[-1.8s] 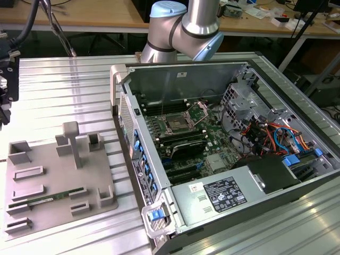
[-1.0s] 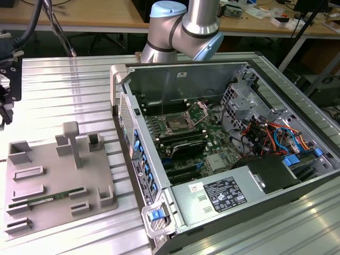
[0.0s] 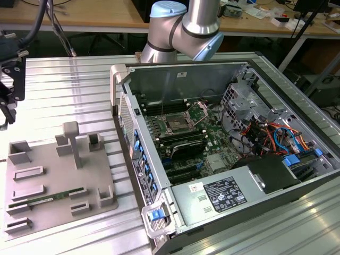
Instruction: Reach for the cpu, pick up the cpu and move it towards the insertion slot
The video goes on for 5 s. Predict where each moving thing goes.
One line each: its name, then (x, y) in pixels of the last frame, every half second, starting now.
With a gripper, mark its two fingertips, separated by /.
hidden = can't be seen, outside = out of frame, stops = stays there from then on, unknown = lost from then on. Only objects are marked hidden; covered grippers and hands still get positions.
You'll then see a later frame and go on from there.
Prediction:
square silver CPU: (0, 120) (0, 120) (0, 120) (0, 120) (0, 120) (3, 118) (6, 118) (7, 118) (9, 118) (11, 117) (13, 117)
gripper: (14, 127)/outside (15, 127)/outside (17, 127)/outside (18, 126)/outside (20, 126)/outside (26, 125)/outside (30, 125)/outside (31, 124)/outside (33, 124)/outside (35, 124)/(2, 129) (37, 124)/(3, 129)

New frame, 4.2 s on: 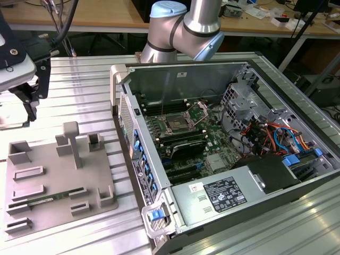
square silver CPU: (10, 117) (12, 117) (14, 117) (15, 117) (17, 116) (19, 116) (20, 116) (22, 116) (24, 115) (26, 115) (28, 115)
gripper: (34, 124)/(1, 129) (35, 124)/(2, 129) (37, 124)/(4, 129) (38, 123)/(5, 129) (40, 123)/(7, 128) (41, 123)/(9, 128) (43, 123)/(10, 128) (44, 123)/(12, 128) (46, 122)/(14, 127) (48, 122)/(16, 127) (49, 122)/(17, 127)

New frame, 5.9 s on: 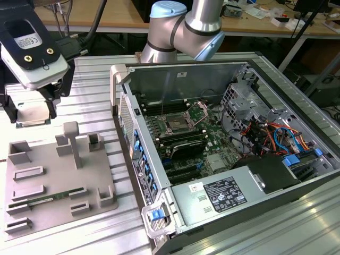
square silver CPU: (32, 114) (34, 114) (36, 114) (38, 114) (41, 113) (44, 113) (46, 113) (48, 112) (50, 112) (53, 112) (55, 111)
gripper: (53, 121)/(22, 126) (55, 121)/(24, 126) (56, 121)/(25, 126) (58, 121)/(27, 125) (60, 120)/(29, 125) (62, 120)/(31, 125) (65, 120)/(34, 124) (67, 119)/(37, 124) (69, 119)/(39, 124) (71, 119)/(41, 123) (73, 118)/(44, 123)

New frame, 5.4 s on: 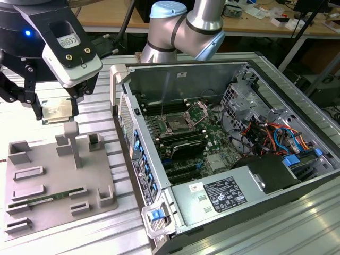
square silver CPU: (57, 111) (59, 111) (62, 111) (64, 110) (66, 110) (69, 110) (71, 109) (72, 109) (74, 109) (75, 109) (78, 109)
gripper: (75, 118)/(46, 123) (77, 118)/(48, 122) (79, 118)/(50, 122) (81, 117)/(52, 122) (83, 117)/(55, 121) (85, 117)/(56, 121) (86, 117)/(58, 121) (89, 116)/(61, 121) (90, 116)/(62, 120) (92, 116)/(64, 120) (95, 115)/(67, 120)

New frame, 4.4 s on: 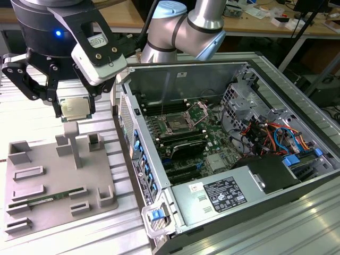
square silver CPU: (75, 109) (77, 109) (79, 108) (82, 108) (83, 108) (85, 108) (87, 107) (88, 107) (90, 107) (92, 107) (93, 107)
gripper: (91, 116)/(63, 120) (94, 116)/(66, 120) (96, 115)/(68, 119) (97, 115)/(70, 119) (99, 115)/(71, 119) (101, 115)/(73, 119) (102, 114)/(75, 119) (103, 114)/(76, 118) (104, 114)/(77, 118) (106, 114)/(79, 118) (107, 114)/(81, 118)

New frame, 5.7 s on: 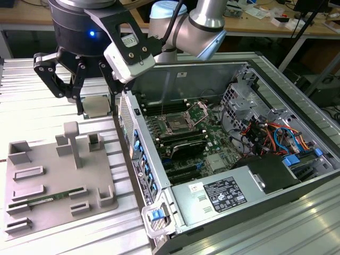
square silver CPU: (96, 106) (98, 106) (100, 106) (102, 106) (103, 106) (105, 105) (106, 105) (108, 105) (109, 105) (111, 105) (112, 105)
gripper: (110, 113)/(83, 117) (111, 113)/(85, 117) (113, 113)/(87, 117) (115, 113)/(89, 116) (116, 112)/(91, 116) (118, 112)/(92, 116) (119, 112)/(94, 116) (120, 112)/(95, 116) (122, 112)/(96, 115) stops

